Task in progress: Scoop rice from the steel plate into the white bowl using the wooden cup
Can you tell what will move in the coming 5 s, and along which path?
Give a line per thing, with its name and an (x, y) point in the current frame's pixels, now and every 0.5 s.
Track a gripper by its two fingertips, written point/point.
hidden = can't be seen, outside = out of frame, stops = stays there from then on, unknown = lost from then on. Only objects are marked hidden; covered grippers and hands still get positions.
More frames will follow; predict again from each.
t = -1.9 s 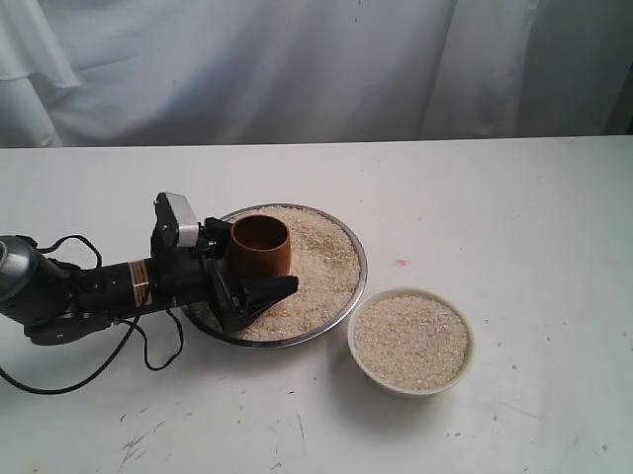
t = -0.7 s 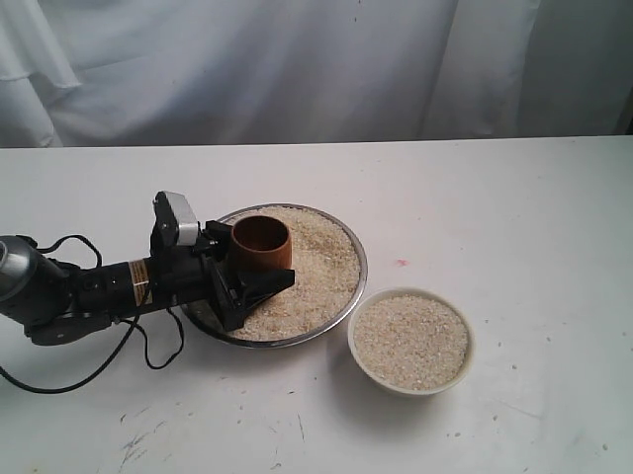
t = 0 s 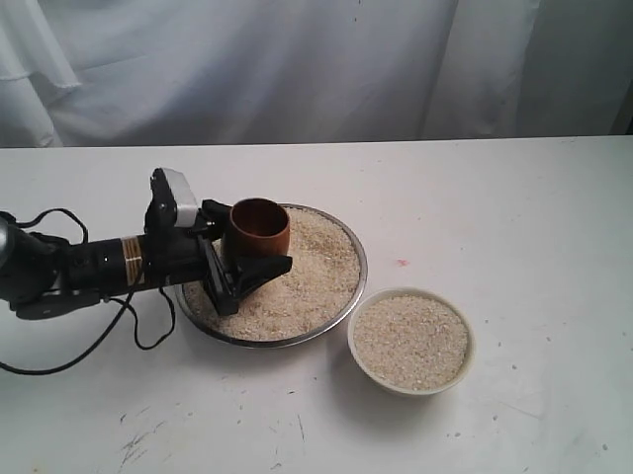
wooden cup: (257, 234) (242, 219) (226, 203) (212, 199) (198, 194) (184, 190) (174, 189) (154, 197) (154, 210) (174, 222) (191, 231)
robot's left gripper: (318, 206)/(336, 255) (281, 165)/(302, 217) (266, 152)/(286, 212) (302, 151)/(328, 210) (282, 142)/(320, 189) (220, 136)/(242, 196) (226, 112)/(222, 177) (204, 138)/(184, 196) (220, 142)/(187, 195) (234, 148)/(198, 199) (245, 166)/(210, 215)

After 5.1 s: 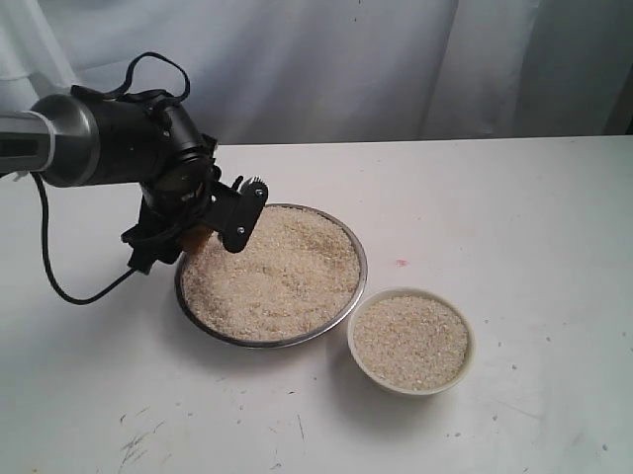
wooden cup: (193, 230) (193, 247) (203, 255) (212, 240) (219, 231) hidden hidden hidden hidden hidden hidden
robot's left gripper: (249, 165)/(215, 214) (246, 184)/(209, 229) (262, 193)/(224, 238) (271, 169)/(236, 217) (276, 168)/(240, 216) (268, 175)/(229, 219) (289, 187)/(248, 231) (293, 194)/(252, 237) (302, 207)/(258, 247) (317, 222)/(274, 263) (321, 226)/(279, 269)

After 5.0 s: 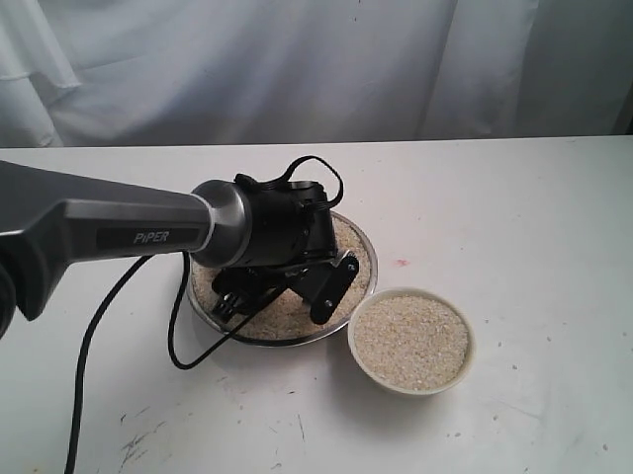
wooden cup: hidden hidden (266, 265) (275, 248) (284, 211) (292, 192) (313, 199) (353, 234) (381, 279) (356, 274) (355, 278)
robot's left gripper: (321, 226)/(279, 269) (331, 232)/(299, 282) (320, 218)/(306, 274) (322, 218)/(318, 275) (316, 184)/(320, 243) (328, 162)/(336, 226) (354, 179)/(357, 250) (394, 211)/(387, 288) (419, 246)/(395, 324) (404, 233)/(375, 305) (424, 236)/(386, 305)

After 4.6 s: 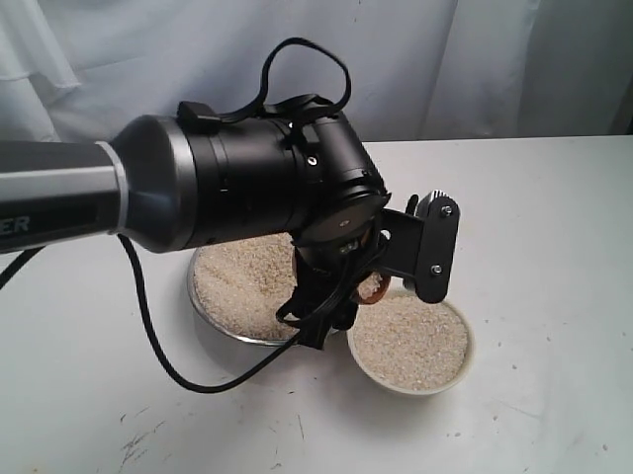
wooden cup: (351, 273) (355, 279) (358, 283) hidden (368, 237) (382, 249) (383, 244) (383, 239) (381, 233) (382, 226) (383, 220)
robot's left gripper: (403, 232)/(374, 303) (425, 238)/(385, 305) (420, 236)/(378, 298) (448, 242)/(395, 294) (457, 223)/(399, 270) (475, 238)/(411, 279) (468, 229)/(403, 270) (472, 220)/(404, 257) (480, 222)/(410, 257) (481, 216)/(409, 250) (486, 208)/(412, 239)

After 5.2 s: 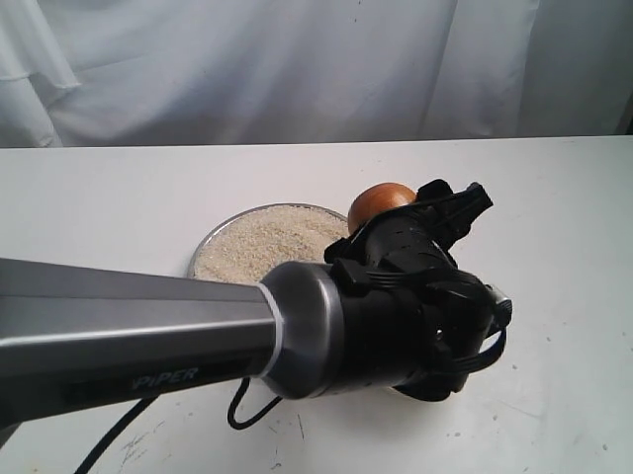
wooden cup: (384, 219) (391, 222) (396, 220) (396, 212) (407, 203) (415, 205) (375, 217) (350, 226) (314, 192) (275, 167) (251, 166)
robot's left gripper: (488, 209)/(413, 240) (501, 214)/(422, 243) (508, 220)/(427, 248) (507, 205)/(424, 231) (523, 198)/(434, 220) (540, 192)/(446, 216) (481, 197)/(408, 238) (411, 221)/(381, 289) (358, 126)/(342, 202) (324, 113)/(290, 171) (298, 125)/(260, 174)

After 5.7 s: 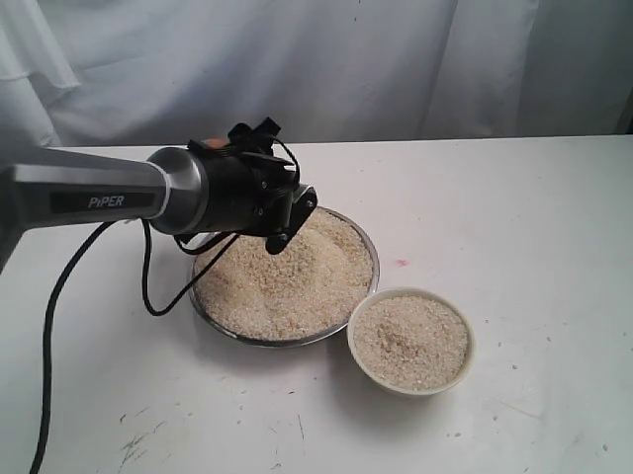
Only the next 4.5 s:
wooden cup: (218, 164) (229, 184) (237, 186) hidden hidden (271, 225) (279, 230) (287, 235) hidden hidden
robot's left gripper: (296, 124)/(253, 166) (317, 134)/(273, 170) (311, 154)/(268, 191) (316, 165)/(271, 200) (333, 184)/(286, 216) (349, 199)/(301, 232) (359, 211)/(311, 244) (362, 215)/(314, 248) (359, 213)/(316, 254) (362, 216)/(322, 260)

